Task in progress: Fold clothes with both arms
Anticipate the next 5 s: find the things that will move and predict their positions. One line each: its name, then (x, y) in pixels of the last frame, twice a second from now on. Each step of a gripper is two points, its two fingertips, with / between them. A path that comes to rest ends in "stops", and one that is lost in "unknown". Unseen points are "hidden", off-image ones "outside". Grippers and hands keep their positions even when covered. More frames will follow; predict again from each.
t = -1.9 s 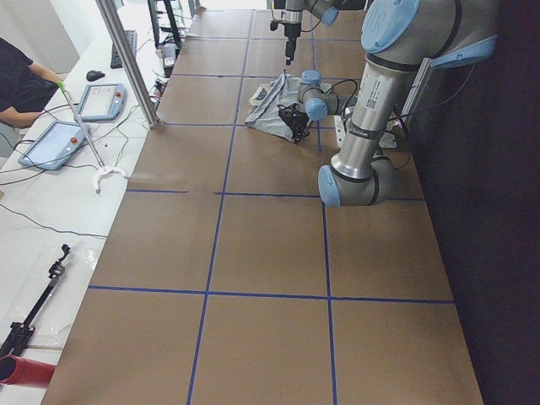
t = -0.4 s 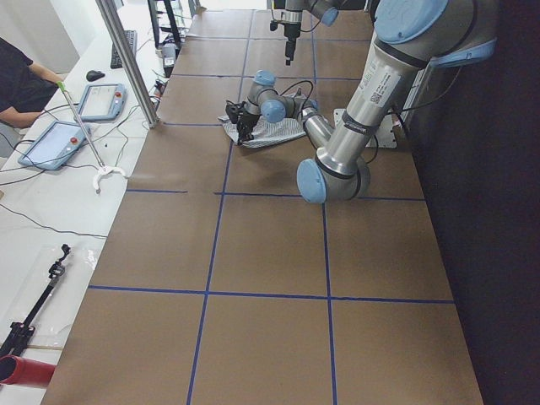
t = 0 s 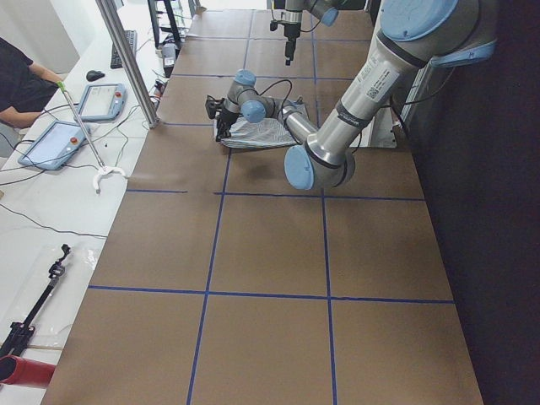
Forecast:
striped shirt: (262, 127) (255, 128) (252, 129) stops
robot's left gripper: (219, 142)/(219, 142) (204, 139)/(204, 139) (198, 142)/(198, 135) (206, 138)/(207, 123) (225, 135)/(226, 118) (233, 133)/(235, 116) stops
robot's right gripper: (288, 67)/(291, 62) (288, 67)/(291, 62) (288, 67)/(291, 63) (281, 74)/(284, 68) (278, 92)/(279, 82) (290, 108)/(287, 96) (292, 112)/(289, 99) (293, 113)/(290, 100) (293, 113)/(290, 101) (292, 111)/(289, 98) (293, 100)/(290, 87)

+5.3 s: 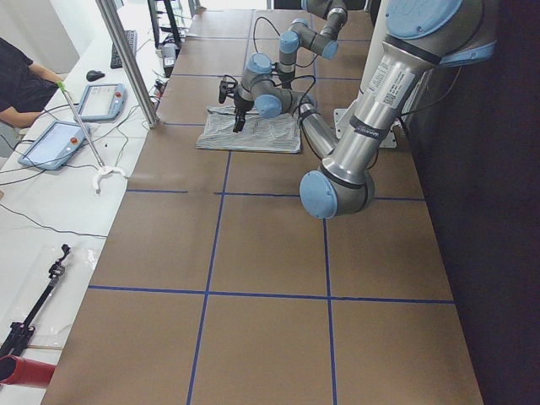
robot's right gripper: (289, 102)/(285, 90) (277, 114)/(274, 101) (277, 115)/(274, 102) (278, 115)/(275, 101) (278, 114)/(275, 100) (274, 107)/(272, 93) (274, 94)/(271, 80) (276, 106)/(272, 92) stops

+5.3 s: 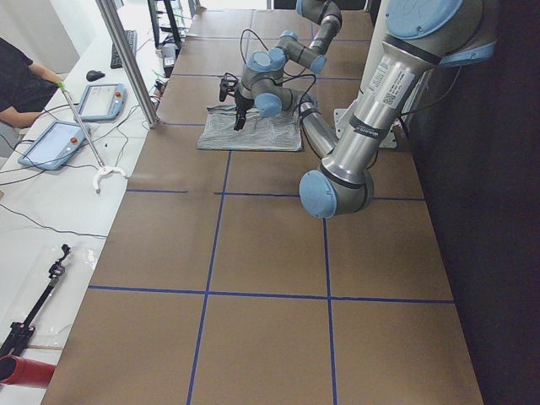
robot's left gripper: (236, 130)/(237, 113) (236, 129)/(237, 112) (236, 129)/(238, 112) (235, 129)/(237, 112) (237, 129)/(238, 112) (237, 129)/(238, 111) (237, 127)/(238, 109) (245, 128)/(243, 110) (275, 142)/(267, 128) (298, 147)/(287, 135) (302, 150)/(292, 139)
robot's right gripper: (273, 105)/(269, 91) (261, 86)/(257, 72) (242, 98)/(238, 84) (235, 113)/(231, 99) (237, 115)/(233, 101) (236, 111)/(231, 96) (224, 89)/(220, 75) (223, 83)/(219, 72) (234, 79)/(233, 69) (242, 77)/(242, 68) (243, 77)/(243, 68)

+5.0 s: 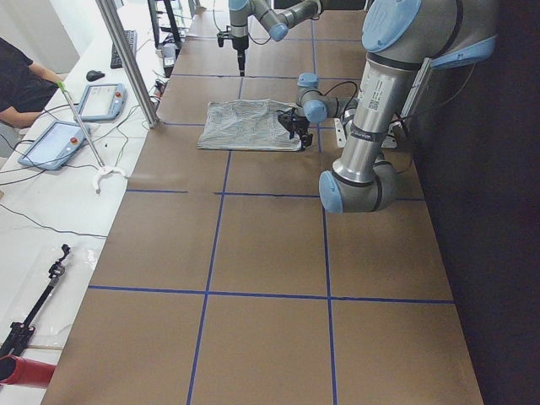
robot's left gripper: (302, 150)/(292, 139) (302, 152)/(292, 142) (301, 151)/(295, 145) (300, 149)/(300, 148) (302, 143)/(302, 142) (301, 141)/(300, 141) stops
robot's right gripper: (243, 77)/(243, 68) (243, 78)/(243, 68) (243, 78)/(243, 68) (244, 78)/(243, 68) (250, 83)/(251, 73) (269, 99)/(278, 90) (282, 112)/(294, 106) (290, 116)/(302, 109) stops

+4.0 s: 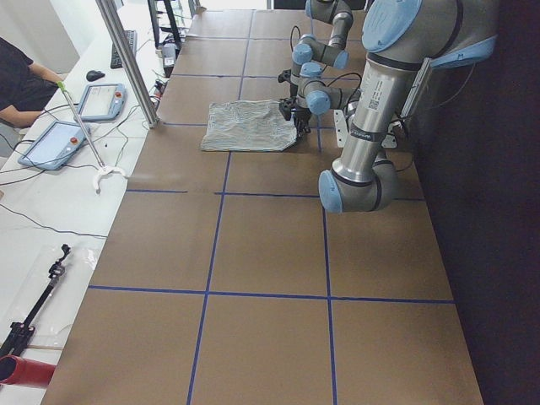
striped shirt: (251, 126) (251, 126) (251, 126) (251, 126) (253, 125) (259, 125) (267, 124) (269, 125) (267, 126) (263, 127) (255, 128)
robot's left gripper: (299, 140)/(298, 139) (299, 138)/(298, 137) (299, 138)/(298, 138) (299, 138)/(298, 137) (299, 138)/(298, 137) (302, 133)/(302, 133) (319, 126)/(319, 126) (320, 127)/(320, 127) (307, 129)/(307, 129) (297, 126)/(296, 126) (251, 128)/(250, 128)
robot's right gripper: (290, 116)/(302, 109) (288, 117)/(301, 109) (289, 117)/(301, 110) (292, 117)/(298, 113) (295, 114)/(295, 114) (298, 111)/(299, 110) (308, 109)/(309, 108) (308, 109)/(309, 109) (302, 107)/(303, 107) (295, 105)/(296, 105) (256, 102)/(256, 102)

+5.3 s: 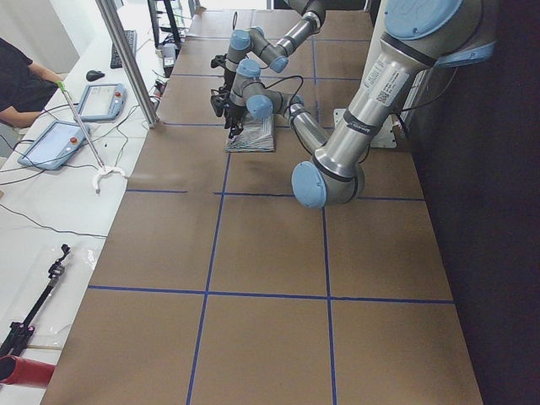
robot's left gripper: (231, 137)/(229, 131) (232, 141)/(226, 125) (225, 143)/(221, 126) (214, 154)/(212, 136) (213, 156)/(211, 138) (213, 156)/(211, 138) (214, 155)/(212, 137) (218, 154)/(215, 136) (239, 143)/(233, 127) (239, 136)/(233, 121) (238, 135)/(232, 119)
robot's right gripper: (227, 104)/(232, 101) (214, 99)/(224, 91) (228, 99)/(235, 89) (244, 115)/(248, 102) (242, 122)/(243, 108) (233, 117)/(234, 102) (217, 106)/(216, 92) (210, 98)/(210, 85) (205, 77)/(206, 67) (205, 62)/(206, 53) (206, 58)/(207, 50)

